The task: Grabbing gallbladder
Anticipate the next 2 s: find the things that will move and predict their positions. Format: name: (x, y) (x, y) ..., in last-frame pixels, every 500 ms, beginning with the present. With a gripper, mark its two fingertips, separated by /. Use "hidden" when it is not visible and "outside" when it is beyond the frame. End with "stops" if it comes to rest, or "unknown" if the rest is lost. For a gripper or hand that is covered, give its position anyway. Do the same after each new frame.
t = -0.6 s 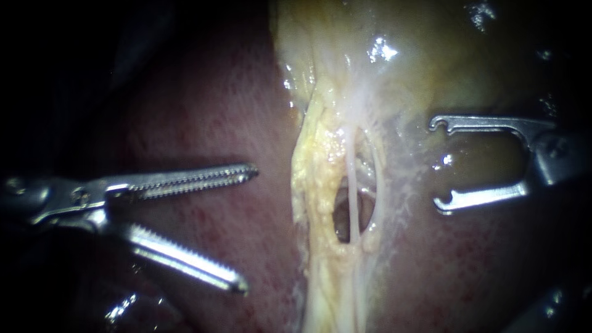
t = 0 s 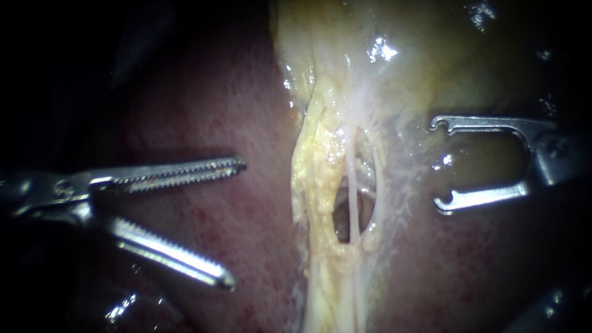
left gripper: (245, 164)/(233, 285) (266, 108)/(261, 228) (285, 110)/(281, 193) (304, 111)/(300, 158) (323, 113)/(320, 123)

